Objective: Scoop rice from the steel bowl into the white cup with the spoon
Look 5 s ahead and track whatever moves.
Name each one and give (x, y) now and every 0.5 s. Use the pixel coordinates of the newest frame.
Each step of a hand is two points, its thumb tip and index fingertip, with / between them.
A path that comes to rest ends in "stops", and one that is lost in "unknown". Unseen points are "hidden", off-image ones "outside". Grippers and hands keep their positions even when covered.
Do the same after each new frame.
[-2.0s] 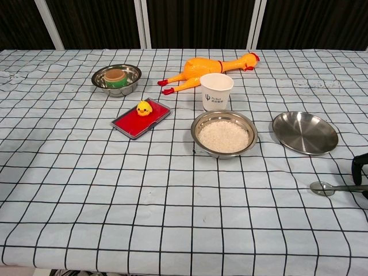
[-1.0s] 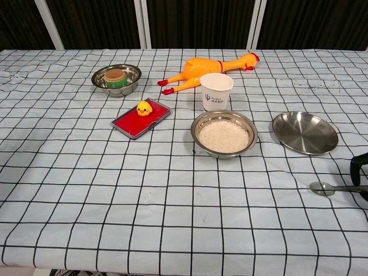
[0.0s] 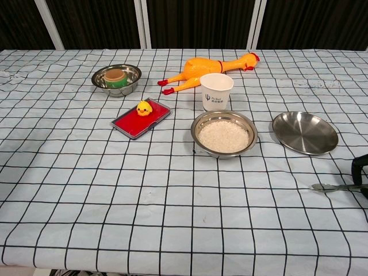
metal spoon: (342, 187) (343, 164) (342, 136) (326, 113) (281, 107) (257, 103) (249, 114) (240, 117) (240, 110) (245, 118) (242, 131)
silver robot hand: (363, 190)/(358, 182) (366, 168)/(362, 161) (364, 139)/(362, 131) (346, 114)/(341, 105) (303, 104)/(298, 95) (280, 96)/(276, 88) (270, 105)/(265, 97) (259, 108)/(253, 101) (259, 100)/(254, 94) (263, 110)/(257, 104) (260, 126)/(254, 120)

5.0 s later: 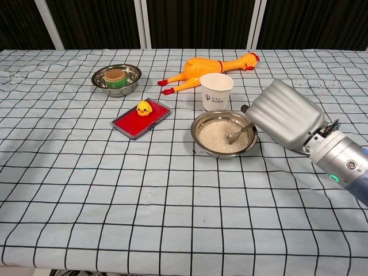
metal spoon: (242, 131) (240, 129) (252, 121) (260, 120) (254, 113) (242, 95) (242, 76) (242, 76) (243, 73) (246, 73) (242, 78)
silver robot hand: (260, 126)/(254, 120) (258, 122)/(252, 116) (273, 114)/(269, 107) (284, 115)/(280, 108) (276, 108)/(273, 101) (265, 89)/(262, 82) (266, 71)/(262, 64) (265, 70)/(262, 63) (266, 67)/(263, 60) (269, 68)/(265, 62) (262, 69)/(258, 63)

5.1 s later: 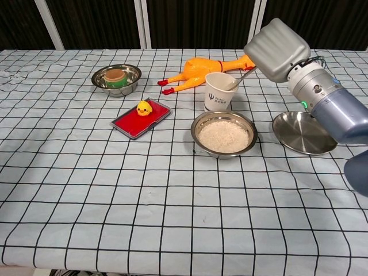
metal spoon: (241, 79) (236, 81) (230, 83) (226, 81) (225, 78) (225, 78) (225, 76) (226, 63) (257, 48) (313, 86) (322, 112)
silver robot hand: (260, 69)/(256, 63) (252, 72)/(247, 66) (242, 74)/(236, 69) (237, 71)/(231, 66) (235, 68)/(229, 63) (235, 68)/(229, 63) (236, 66)/(230, 61) (242, 51)/(237, 45) (281, 35)/(277, 29) (338, 77)/(334, 70) (346, 104)/(341, 97)

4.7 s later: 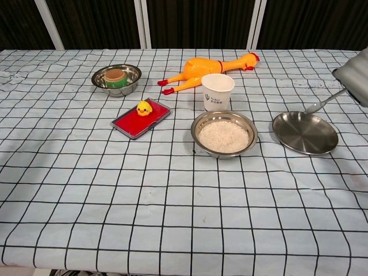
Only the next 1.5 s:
metal spoon: (324, 102) (320, 119) (319, 126) (320, 127)
silver robot hand: (350, 93)/(346, 86) (343, 112)/(338, 105) (342, 120)/(336, 111) (350, 122)/(333, 99)

